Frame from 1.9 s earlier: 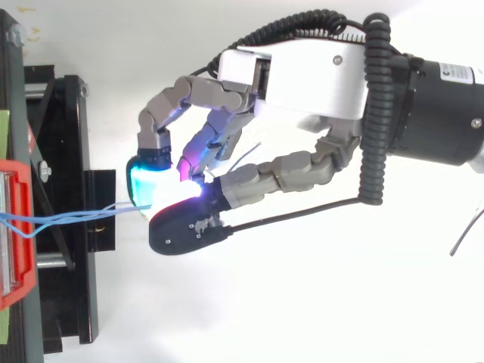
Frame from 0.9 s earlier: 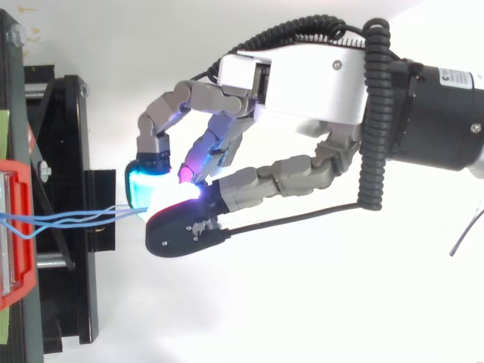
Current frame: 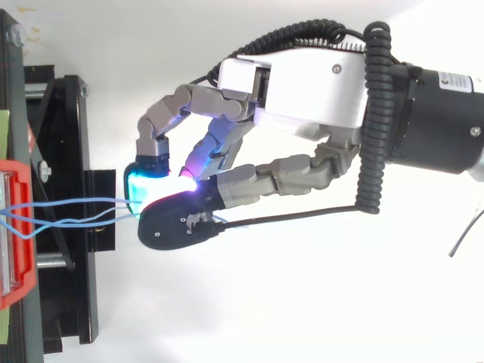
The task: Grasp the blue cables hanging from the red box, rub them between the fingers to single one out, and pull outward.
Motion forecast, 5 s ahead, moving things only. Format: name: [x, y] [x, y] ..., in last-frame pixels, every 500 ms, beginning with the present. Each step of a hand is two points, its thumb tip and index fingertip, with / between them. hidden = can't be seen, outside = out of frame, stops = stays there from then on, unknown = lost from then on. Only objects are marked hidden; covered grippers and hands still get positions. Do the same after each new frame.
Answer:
long blue cable: [123, 201] [123, 213] [127, 213] [128, 214] [127, 214] [140, 217] [138, 216] [135, 217] [132, 216] [133, 217] [132, 221]
short blue cable: [73, 221] [75, 237] [74, 227] [75, 231] [74, 230] [74, 234] [78, 234] [75, 239] [76, 238] [76, 237] [76, 234]
five-fingered robot hand: [142, 225]/[142, 216] [144, 229]/[144, 218] [154, 246]/[143, 222] [156, 247]/[145, 222] [153, 241]/[145, 222] [158, 248]/[145, 222] [168, 255]/[145, 222] [163, 248]/[144, 222] [160, 247]/[143, 222] [172, 262]/[144, 224] [156, 247]/[146, 224]

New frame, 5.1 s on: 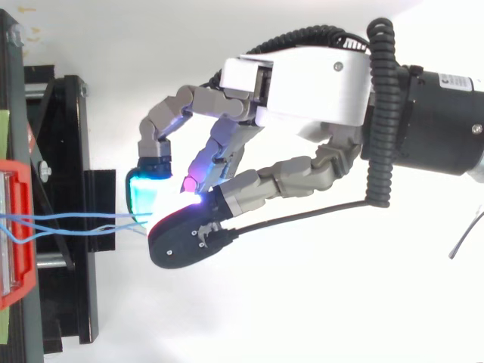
long blue cable: [132, 222] [147, 221] [144, 226] [144, 224] [143, 226] [143, 227] [146, 220] [148, 216] [149, 220] [145, 233] [153, 234]
medium blue cable: [104, 217] [104, 221] [102, 225] [103, 223] [103, 224] [98, 216] [92, 205] [94, 217] [93, 215] [92, 213] [94, 219]
five-fingered robot hand: [153, 244]/[147, 225] [173, 243]/[169, 222] [172, 241]/[167, 222] [177, 247]/[169, 223] [183, 252]/[168, 224] [183, 250]/[165, 225] [172, 241]/[167, 224] [169, 240]/[169, 224] [169, 245]/[169, 228] [168, 258]/[169, 241] [187, 257]/[189, 244]

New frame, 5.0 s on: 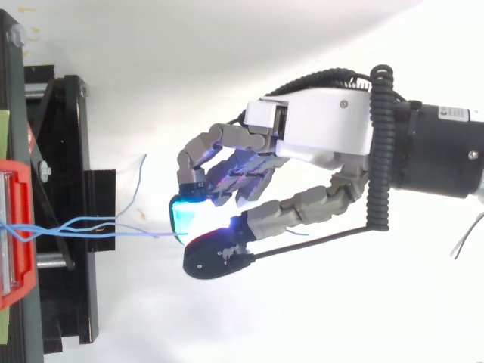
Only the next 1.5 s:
long blue cable: [153, 234] [142, 244] [132, 252] [132, 251]
five-fingered robot hand: [187, 257]/[189, 244] [178, 262]/[179, 247] [171, 265]/[169, 249] [171, 265]/[169, 249]

